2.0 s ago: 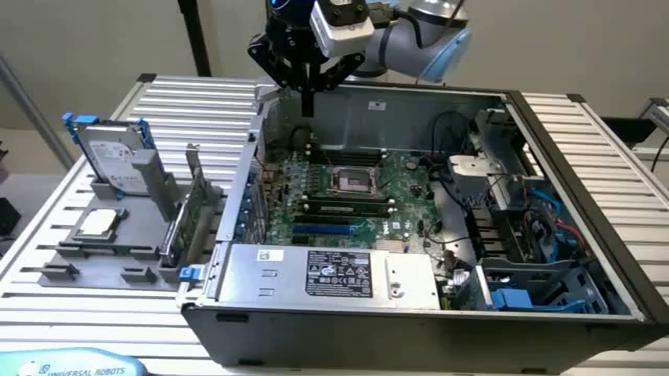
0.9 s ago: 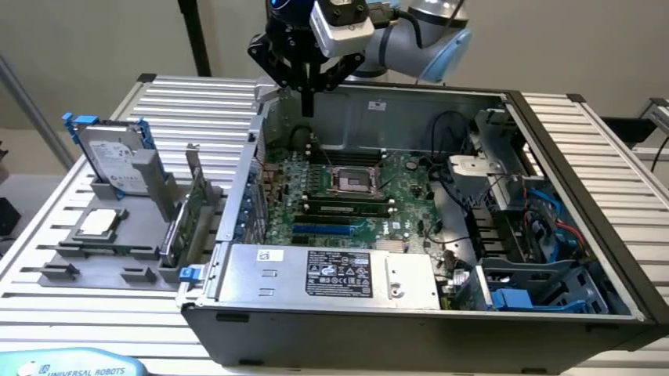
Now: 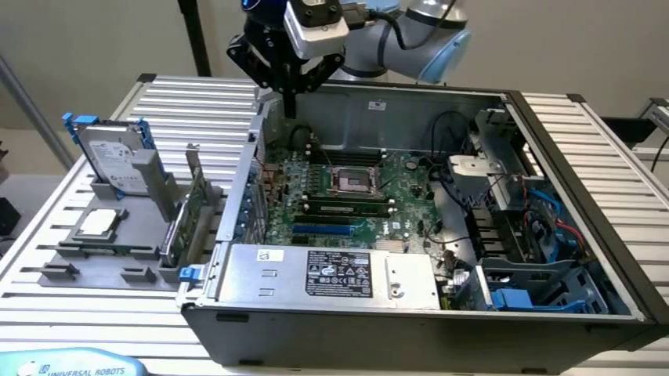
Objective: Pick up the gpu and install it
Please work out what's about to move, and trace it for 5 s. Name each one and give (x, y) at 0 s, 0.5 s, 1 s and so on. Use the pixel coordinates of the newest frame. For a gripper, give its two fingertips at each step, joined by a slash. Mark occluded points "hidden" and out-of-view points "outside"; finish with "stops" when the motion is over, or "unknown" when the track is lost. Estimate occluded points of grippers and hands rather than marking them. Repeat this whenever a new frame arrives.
gripper: (287, 117)/(294, 117) (268, 119)/(275, 119) (249, 121)/(255, 121) (229, 124)/(236, 124) (209, 128)/(215, 128) (189, 130)/(196, 130) (169, 132)/(176, 132) (150, 134)/(157, 134) (143, 135)/(150, 135) stops

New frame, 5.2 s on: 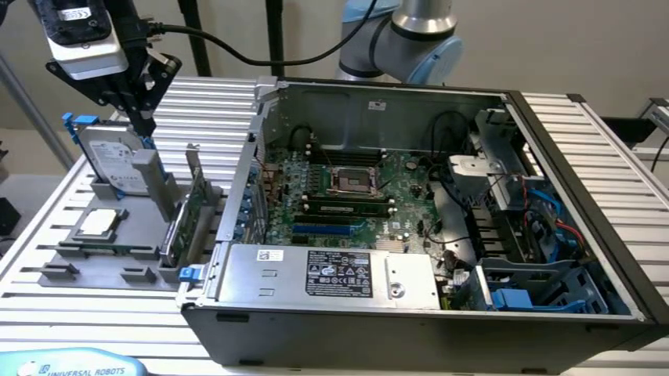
gripper: (142, 135)/(149, 135) (134, 133)/(157, 135) (131, 134)/(162, 137) (131, 138)/(164, 140) (134, 144)/(166, 146) (136, 150)/(168, 152) (139, 156)/(170, 158) (142, 161)/(172, 163) (144, 166)/(175, 168) (147, 172)/(177, 174) (151, 178)/(180, 180)

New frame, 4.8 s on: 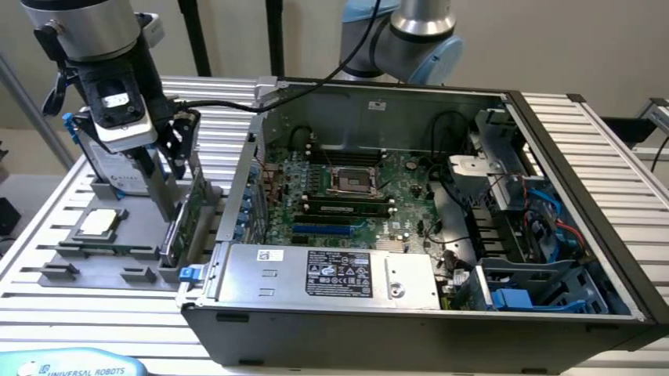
gripper: (149, 175)/(179, 178) (153, 181)/(181, 183) (156, 186)/(184, 188) (159, 191)/(186, 193) (162, 196)/(188, 198) (165, 201)/(190, 203) (167, 206)/(192, 208) (169, 209)/(193, 211) (170, 212)/(194, 214) stops

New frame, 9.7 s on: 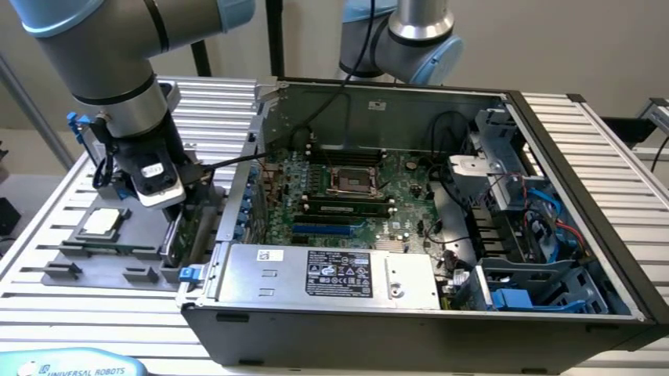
green graphics card: (186, 218) (186, 218) (186, 218) (186, 218) (186, 218) (184, 216) (182, 214) (180, 210) (177, 202) (172, 193) (170, 184)
gripper: (176, 219)/(189, 218) (176, 219)/(189, 218) (176, 219)/(189, 218) (176, 219)/(189, 218) (175, 219)/(189, 218) (174, 215)/(188, 214) (173, 212)/(187, 211) (171, 207)/(186, 207) (167, 198)/(182, 198) (162, 186)/(178, 187) (159, 174)/(175, 176)

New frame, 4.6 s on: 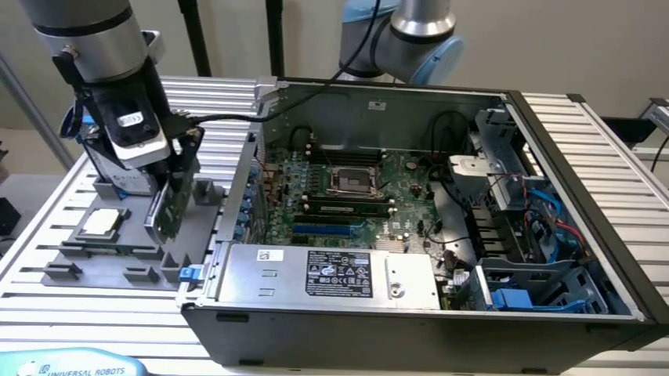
green graphics card: (171, 191) (170, 182) (168, 172) (167, 163) (174, 151) (187, 137) (200, 124) (216, 111) (234, 101) (257, 102) (281, 103)
gripper: (161, 184)/(177, 185) (159, 172)/(175, 173) (157, 160)/(174, 162) (155, 149)/(172, 150) (162, 136)/(179, 137) (174, 121)/(192, 122) (189, 105)/(209, 107) (207, 91)/(227, 91) (226, 80)/(247, 80) (249, 81)/(270, 81) (273, 82)/(294, 82)

